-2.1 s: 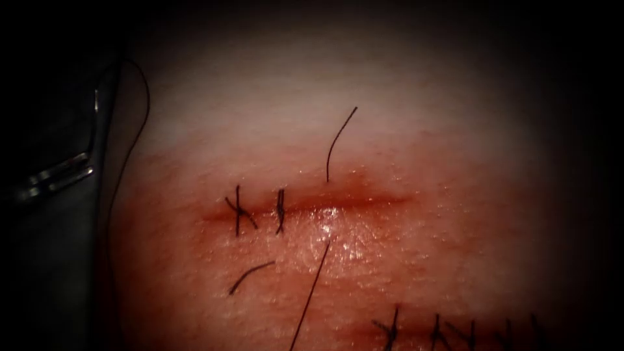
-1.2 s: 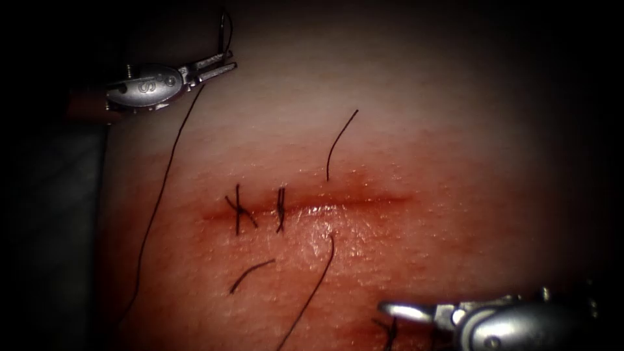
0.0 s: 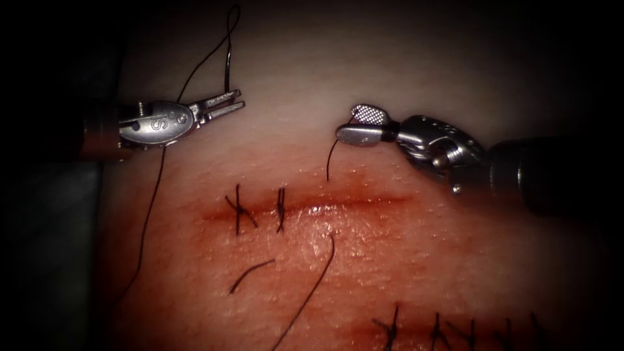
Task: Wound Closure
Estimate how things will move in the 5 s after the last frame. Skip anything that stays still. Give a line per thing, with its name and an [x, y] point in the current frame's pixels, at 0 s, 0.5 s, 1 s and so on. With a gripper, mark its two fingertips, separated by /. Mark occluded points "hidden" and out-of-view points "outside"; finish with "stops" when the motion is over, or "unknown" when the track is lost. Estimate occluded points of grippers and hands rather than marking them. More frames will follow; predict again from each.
curved suture needle: [228, 72] [230, 76] [236, 80] [246, 92] [251, 99] stops
long black suture thread: [216, 200] [217, 200] [219, 200] [221, 197] [222, 195] [222, 195] [223, 197] [224, 198] [224, 200] [225, 200] [236, 202]
left gripper: [240, 93]/[244, 104] [241, 98]/[245, 110] [251, 100]/[254, 113] [227, 101]/[246, 152] [238, 171]/[253, 235] [289, 288]/[281, 328] [313, 303]/[303, 331] [329, 292]/[324, 310] [344, 282]/[342, 292] [350, 257]/[334, 303] [337, 265]/[309, 329]
right gripper: [353, 109]/[336, 134] [338, 110]/[331, 122] [332, 91]/[320, 119] [357, 91]/[344, 137] [385, 117]/[378, 168] [405, 147]/[400, 200] [393, 172]/[392, 227] [373, 195]/[376, 251] [350, 212]/[357, 268] [342, 219]/[346, 245] [371, 202]/[372, 210]

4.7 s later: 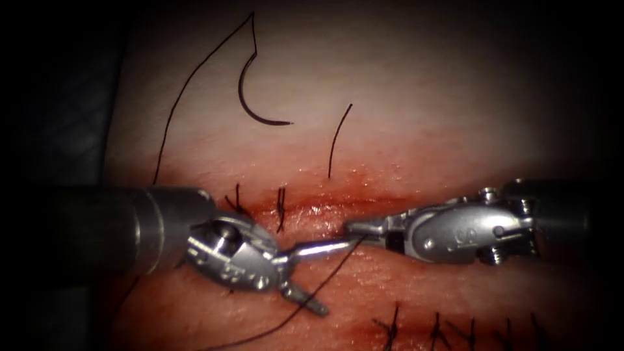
long black suture thread: [226, 200] [242, 203] [243, 203] [239, 201] [232, 189] [226, 172] [226, 160] [237, 155] [246, 167] [252, 178] [249, 173]
left gripper: [352, 244]/[327, 313] [327, 280]/[297, 339] [293, 292]/[259, 348] [281, 323]/[264, 350] [259, 298]/[256, 308] [221, 227]/[221, 238] [222, 174]/[223, 185] [278, 147]/[280, 157] [311, 191]/[313, 200] [339, 252]/[340, 262] [338, 226]/[339, 235]
right gripper: [345, 225]/[346, 232] [389, 187]/[390, 195] [393, 189]/[394, 196] [394, 190]/[395, 198] [387, 177]/[388, 184] [377, 153]/[377, 162] [348, 150]/[348, 160] [292, 178]/[292, 189] [281, 166]/[281, 177] [300, 122]/[292, 169] [301, 136]/[297, 193]

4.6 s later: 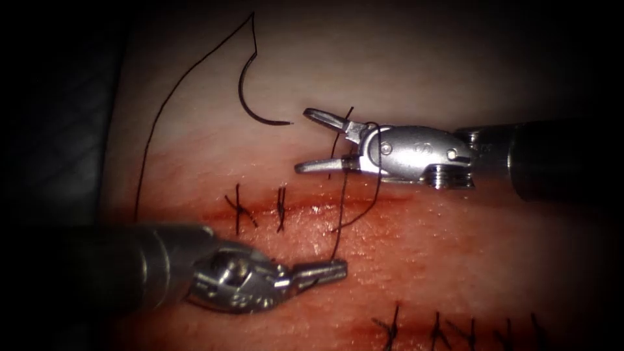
long black suture thread: [253, 180] [248, 171] [243, 162] [239, 157] [239, 170] [240, 178] [243, 172] [242, 161] [238, 154] [236, 157] [236, 145]
left gripper: [345, 264]/[346, 274] [337, 216]/[337, 226] [328, 167]/[328, 177] [323, 141]/[323, 151] [331, 204]/[332, 213] [338, 233]/[338, 242] [343, 219]/[343, 229] [344, 192]/[344, 202] [344, 171]/[344, 180] [328, 167]/[328, 176] [319, 112]/[319, 122]
right gripper: [304, 112]/[295, 169] [300, 142]/[297, 199] [296, 173]/[298, 229] [295, 194]/[300, 249] [306, 178]/[301, 228] [325, 160]/[318, 199] [340, 139]/[329, 170] [338, 124]/[324, 150] [328, 114]/[312, 133] [316, 154]/[312, 161] [325, 184]/[320, 190]

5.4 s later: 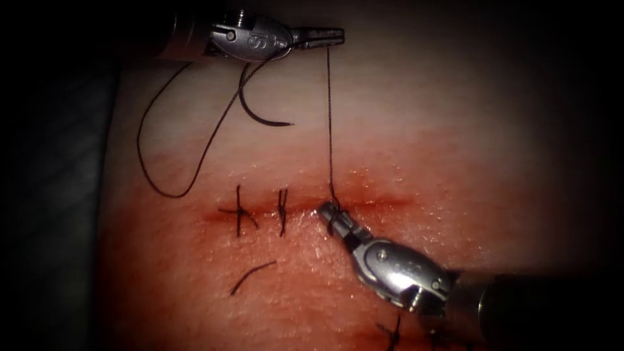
long black suture thread: [244, 127] [245, 124] [246, 122] [246, 120] [246, 121] [242, 138] [238, 155] [231, 164] [228, 175] [229, 174] [231, 170]
left gripper: [344, 32]/[344, 41] [343, 21]/[343, 26] [342, 9]/[342, 12] [341, 0]/[341, 0] [338, 0]/[338, 0] [324, 64]/[324, 70] [310, 129]/[310, 139] [292, 191]/[292, 203] [289, 238]/[288, 250] [293, 228]/[293, 239] [298, 204]/[298, 214]
right gripper: [325, 205]/[319, 210] [323, 229]/[317, 234] [322, 253]/[315, 258] [320, 273]/[313, 278] [318, 278]/[311, 284] [315, 266]/[311, 273] [313, 254]/[311, 262] [259, 214]/[259, 223] [204, 188]/[204, 196] [216, 185]/[217, 195] [244, 187]/[247, 198]

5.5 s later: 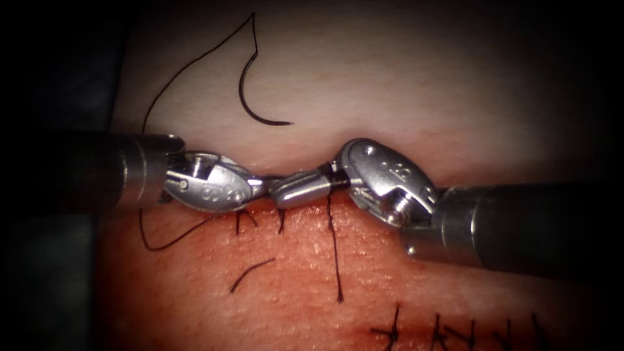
long black suture thread: [232, 166] [234, 167] [235, 176] [236, 180] [236, 189] [237, 207] [237, 224] [238, 224] [238, 220] stops
short black thread scrap: [250, 272] [250, 272] [250, 272] [250, 272] [249, 275] [248, 282] [248, 289] stops
left gripper: [303, 180]/[303, 189] [308, 183]/[308, 193] [313, 208]/[312, 217] [309, 218]/[308, 228] [307, 224]/[306, 235] outside outside outside outside outside [322, 347]/[316, 350]
right gripper: [272, 189]/[277, 202] [293, 196]/[327, 241] [301, 251]/[344, 291] [310, 274]/[330, 294] [315, 272]/[321, 279] [316, 229]/[322, 236] [317, 186]/[323, 194] [315, 171]/[321, 177] [305, 158]/[310, 166] [321, 134]/[330, 169] [321, 122]/[330, 174]

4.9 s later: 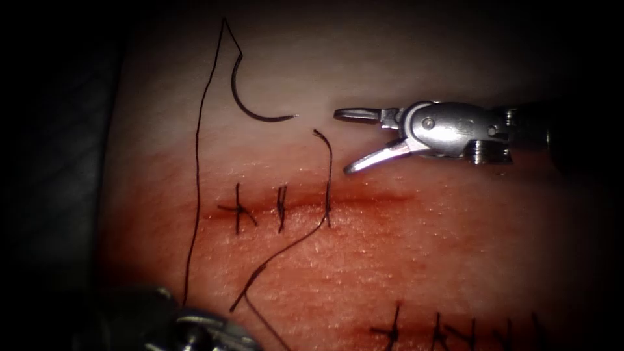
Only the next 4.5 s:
long black suture thread: [239, 216] [239, 218] [223, 195] [222, 185] [228, 182] [234, 181] [238, 181] [244, 181] stops
left gripper: [317, 350]/[311, 350] [342, 331]/[335, 345] [309, 273]/[301, 289] [285, 191]/[280, 204] [290, 185]/[285, 197] [300, 188]/[296, 200] [319, 206]/[315, 216] [337, 213]/[334, 224] [350, 210]/[347, 220] [347, 211]/[344, 221]
right gripper: [334, 114]/[345, 172] [267, 156]/[270, 184] [215, 228]/[219, 238] [233, 284]/[238, 295] [258, 242]/[261, 254] [282, 203]/[281, 221] [305, 167]/[296, 201] [338, 147]/[322, 181] [362, 146]/[346, 166] [354, 140]/[338, 157]

